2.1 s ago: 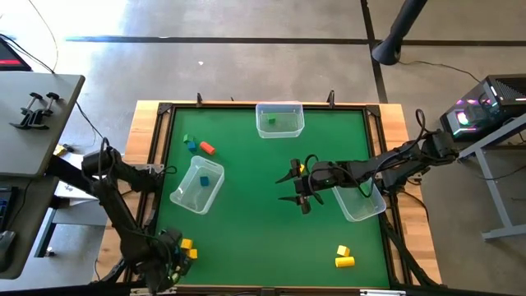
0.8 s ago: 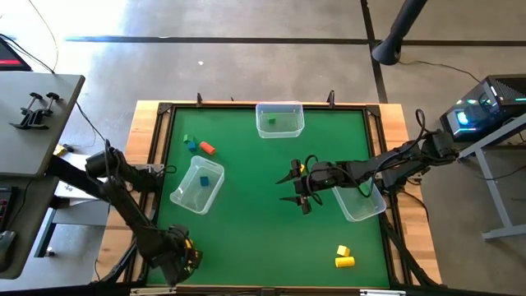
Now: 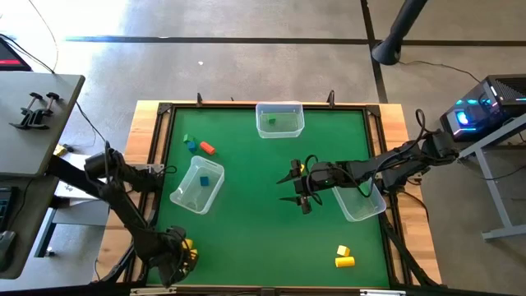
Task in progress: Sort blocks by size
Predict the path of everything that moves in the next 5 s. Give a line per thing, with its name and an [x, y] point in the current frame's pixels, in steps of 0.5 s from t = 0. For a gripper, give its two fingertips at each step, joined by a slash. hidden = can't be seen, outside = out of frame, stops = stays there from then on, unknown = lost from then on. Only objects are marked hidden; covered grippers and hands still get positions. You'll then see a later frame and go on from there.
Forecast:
blue cylinder: hidden hidden hidden [232, 205] [252, 185] [254, 196] [261, 204] [262, 203] [262, 201] hidden hidden
robot's left gripper: [173, 257]/[181, 260] [170, 258]/[174, 260] [197, 239]/[199, 241] [247, 211]/[247, 215] [254, 182]/[254, 187] [256, 195]/[256, 200] [263, 202]/[263, 207] [263, 200]/[262, 206] [262, 192]/[262, 204] stops
robot's right gripper: [280, 199]/[277, 185] [280, 199]/[277, 185] [280, 196]/[278, 182] [286, 199]/[284, 186] [291, 194]/[288, 179] [263, 197]/[262, 182] [258, 211]/[254, 196] [258, 209]/[257, 201] [269, 208]/[268, 201] [328, 191]/[332, 185] [348, 191]/[353, 187]

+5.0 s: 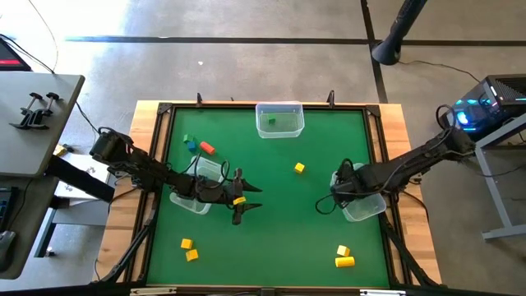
robot's left gripper: [262, 192]/[262, 205] [262, 190]/[263, 203] [262, 186]/[263, 198] [263, 179]/[265, 190] [247, 148]/[253, 157] [194, 135]/[199, 141] [182, 140]/[192, 146] [187, 145]/[196, 149] [190, 146]/[196, 149] [195, 139]/[199, 141] [239, 114]/[242, 117]
robot's right gripper: [348, 191]/[353, 187] [348, 194]/[355, 188] [344, 186]/[351, 178] [309, 183]/[313, 173] [296, 187]/[300, 176] [294, 192]/[297, 181] stops

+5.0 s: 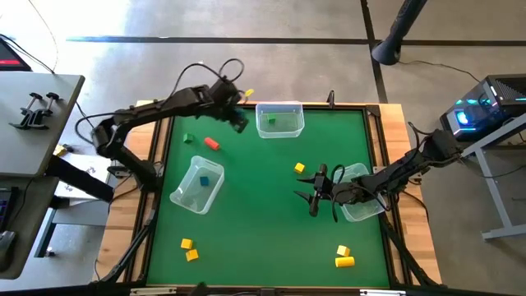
red cylinder: [212, 143] [215, 139] [219, 134] [223, 131] [224, 129] [224, 130] [221, 132] [218, 136] [215, 139] stops
robot's left gripper: [239, 114]/[242, 117] [268, 116]/[271, 120] [269, 122]/[272, 126] [267, 122]/[272, 129] [277, 124]/[280, 132] [266, 129]/[270, 138] [257, 159]/[261, 168] [256, 163]/[259, 172] [256, 167]/[259, 176] stops
robot's right gripper: [294, 191]/[297, 180] [293, 191]/[297, 180] [294, 191]/[297, 180] [294, 191]/[297, 180] [294, 191]/[298, 181] [295, 191]/[298, 181] [293, 186]/[297, 176] [291, 180]/[295, 171] [291, 178]/[295, 168] [292, 173]/[298, 160] [297, 172]/[303, 159]

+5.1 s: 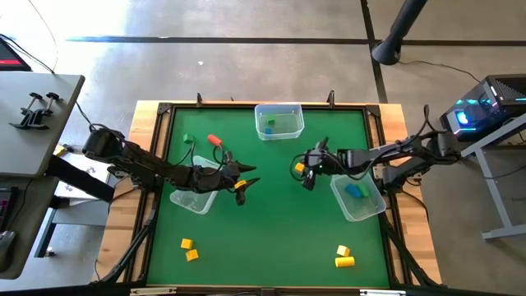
red cylinder: [215, 140] [217, 137] [220, 134] stops
small yellow cube: [299, 168] [299, 168] [299, 168] [299, 168] [298, 168] [288, 140] [280, 118] hidden [288, 118] stops
robot's right gripper: [297, 172]/[302, 160] [299, 171]/[304, 160] [299, 172]/[303, 161] [296, 174]/[301, 163] [293, 171]/[296, 166] [277, 137]/[280, 131] [279, 123]/[282, 118] [278, 120]/[283, 113] [295, 154]/[298, 141] [322, 222]/[324, 208] [337, 259]/[343, 247]

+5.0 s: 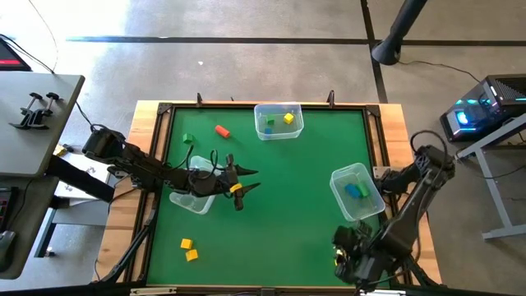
yellow cylinder: [344, 261] hidden hidden hidden hidden hidden hidden hidden hidden hidden [351, 199]
robot's left gripper: [259, 173]/[261, 183] [259, 174]/[261, 184] [258, 175]/[260, 185] [258, 175]/[260, 186] [258, 175]/[260, 185] [258, 175]/[260, 186] [259, 178]/[260, 188] [259, 178]/[260, 188] [259, 178]/[260, 188] [258, 183]/[259, 193] [259, 194]/[261, 205]
robot's right gripper: [336, 257]/[341, 245] [342, 261]/[351, 251] [346, 274]/[348, 259] [349, 272]/[350, 256] [347, 266]/[348, 257] [339, 277]/[340, 270] [342, 205]/[346, 199] [358, 200]/[363, 196] [353, 202]/[359, 197] [354, 199]/[360, 192] [302, 198]/[300, 186]

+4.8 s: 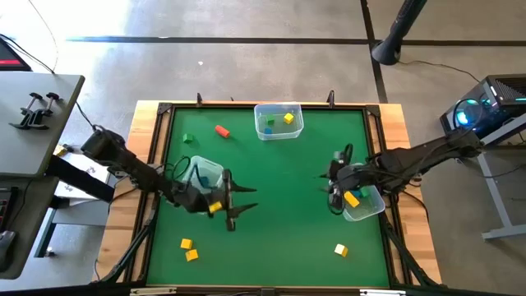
yellow cube: [192, 255] [192, 255] hidden [192, 255] [192, 255] hidden hidden [214, 248] [227, 197] [211, 192] [199, 188]
robot's left gripper: [257, 192]/[258, 203] [266, 206]/[269, 218] [235, 256]/[238, 264] [191, 286]/[200, 291] [182, 258]/[189, 265] [190, 250]/[195, 258] [195, 252]/[199, 258] [211, 247]/[216, 253] [221, 196]/[226, 200] [193, 191]/[198, 194] [195, 190]/[200, 193]
robot's right gripper: [319, 188]/[321, 177] [295, 209]/[292, 198] [290, 213]/[287, 202] [291, 217]/[287, 206] [292, 219]/[287, 208] [292, 219]/[287, 208] [292, 219]/[287, 208] [292, 219]/[288, 208] [292, 219]/[288, 208] [295, 224]/[290, 213] [295, 224]/[290, 214]

